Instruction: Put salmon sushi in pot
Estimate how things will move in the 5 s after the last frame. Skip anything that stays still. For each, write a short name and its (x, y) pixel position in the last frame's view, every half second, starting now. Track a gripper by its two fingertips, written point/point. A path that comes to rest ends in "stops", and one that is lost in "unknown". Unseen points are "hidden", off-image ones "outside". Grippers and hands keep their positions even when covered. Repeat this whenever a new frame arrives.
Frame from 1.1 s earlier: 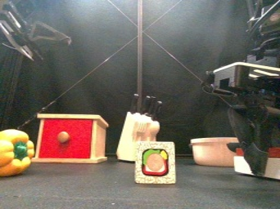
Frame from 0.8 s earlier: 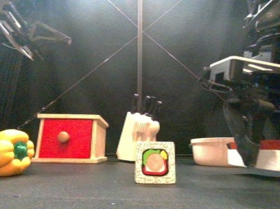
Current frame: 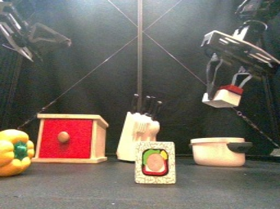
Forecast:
red and white salmon sushi: (224, 97) (219, 105) (221, 109) (221, 117) (221, 126) (221, 133) (221, 135) (221, 137) (220, 138) hidden hidden
right gripper: (210, 99)/(231, 99) (207, 107)/(227, 107) (209, 111)/(229, 110) (209, 120)/(229, 119) (209, 128)/(229, 127) (209, 135)/(228, 134) (208, 137)/(228, 137) (207, 139)/(228, 139) (206, 141)/(229, 141) (203, 141)/(231, 142) (200, 141)/(232, 144)

